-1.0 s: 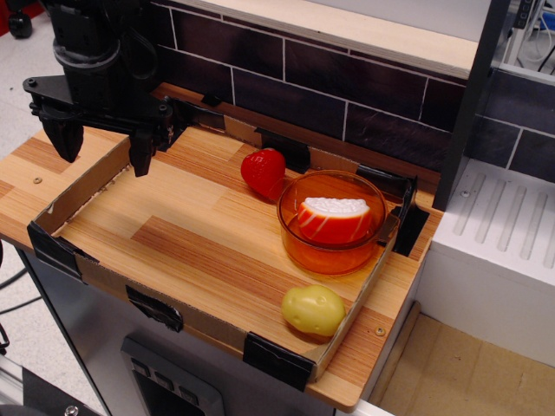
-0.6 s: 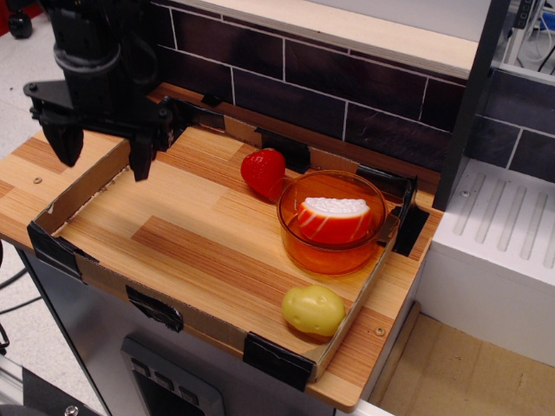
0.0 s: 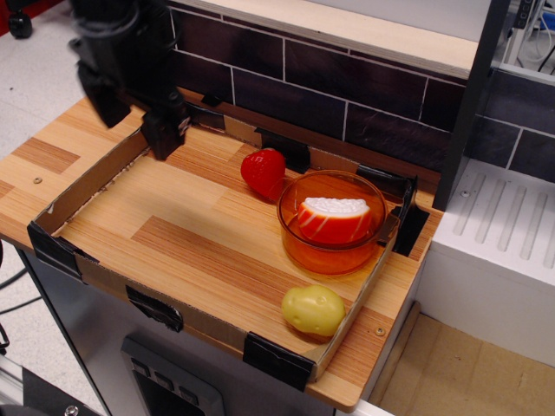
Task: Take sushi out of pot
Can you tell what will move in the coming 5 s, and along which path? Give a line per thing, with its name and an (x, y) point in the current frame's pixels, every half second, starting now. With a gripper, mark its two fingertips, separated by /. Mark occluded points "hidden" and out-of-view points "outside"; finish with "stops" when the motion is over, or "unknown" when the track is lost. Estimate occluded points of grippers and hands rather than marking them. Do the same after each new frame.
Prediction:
orange and white salmon sushi: (334, 220) (334, 220) (334, 220) (334, 220) (334, 220) (334, 220) (334, 221) (335, 208) (330, 136) (221, 162) (154, 196)
black robot gripper: (110, 127)/(161, 159) (186, 107)/(227, 149) (260, 132)/(290, 180) (299, 162)/(325, 210) (308, 178)/(331, 227) (307, 198)/(330, 245) (310, 205)/(330, 244) (315, 194)/(329, 222) (310, 121)/(324, 147) (212, 151)/(214, 179) (151, 185)/(145, 216)

